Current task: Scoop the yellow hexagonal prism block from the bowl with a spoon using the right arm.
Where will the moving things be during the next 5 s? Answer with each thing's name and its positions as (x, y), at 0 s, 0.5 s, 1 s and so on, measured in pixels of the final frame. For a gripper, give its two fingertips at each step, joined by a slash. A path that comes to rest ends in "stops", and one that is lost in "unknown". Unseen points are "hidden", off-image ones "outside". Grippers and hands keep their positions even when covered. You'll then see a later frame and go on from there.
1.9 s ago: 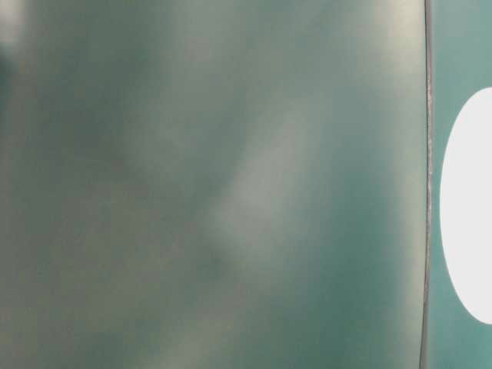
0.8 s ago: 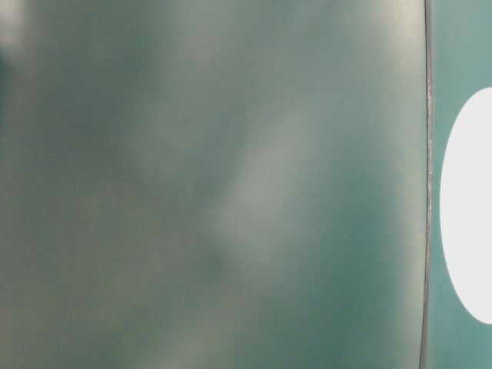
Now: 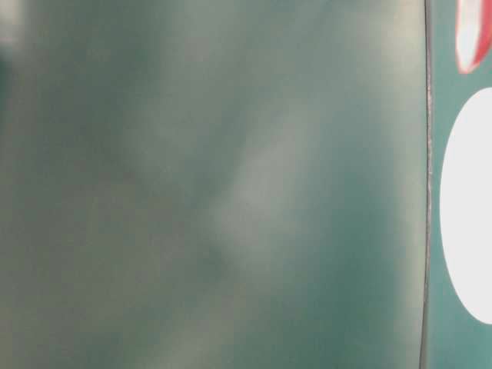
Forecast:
red plastic spoon: (473, 32) (426, 45) (433, 70) (440, 94) (444, 113) (442, 112) (438, 97) (438, 95) (438, 108) (434, 152) (416, 189)
robot's right gripper: outside outside outside/(344, 18) (378, 64)/(376, 75) (400, 101)/(396, 107) (414, 103)/(406, 108) (450, 109)/(436, 113) (453, 109)/(439, 112) (468, 132)/(453, 133) (456, 174)/(441, 171) (431, 203)/(419, 196)

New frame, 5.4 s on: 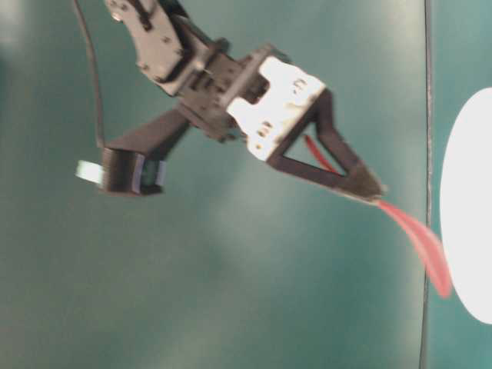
red plastic spoon: (400, 218) (392, 158) (406, 126) (423, 102) (428, 106) (432, 115) (433, 133) (433, 150) (430, 168) (430, 191) (437, 220)
robot's right gripper: (366, 205)/(359, 200) (349, 144)/(346, 146) (370, 102)/(367, 107) (391, 74)/(386, 80) (432, 99)/(421, 103) (459, 115)/(444, 118) (459, 143)/(444, 143) (460, 166)/(444, 164) (449, 184)/(435, 180) (437, 206)/(424, 200) (420, 220)/(408, 213)

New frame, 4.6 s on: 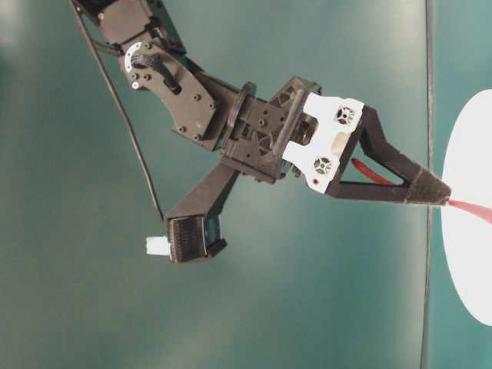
red plastic spoon: (430, 196) (439, 227) (442, 237) (413, 212) (366, 147) (398, 72) (486, 5) hidden hidden hidden hidden
robot's right gripper: (436, 208)/(423, 201) (417, 221)/(407, 215) (415, 221)/(406, 216) (386, 190)/(380, 188) (328, 103)/(328, 110) outside outside outside outside outside outside

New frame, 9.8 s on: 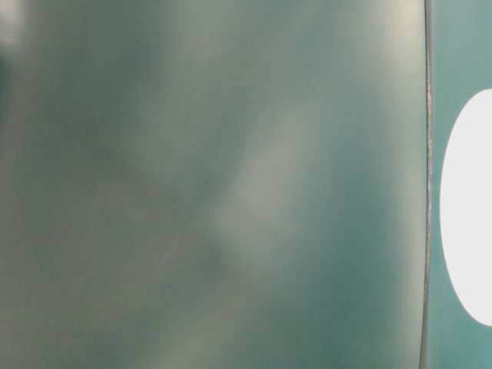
red plastic spoon: hidden hidden hidden (475, 45) (420, 67) (426, 80) (433, 93) (438, 103) (439, 106) (441, 110) (444, 123)
robot's right gripper: outside outside outside outside (354, 3)/(349, 24) (367, 53)/(363, 66) (408, 83)/(404, 92) (407, 87)/(405, 90) (421, 91)/(417, 93) (431, 102)/(426, 103) (443, 101)/(436, 102)

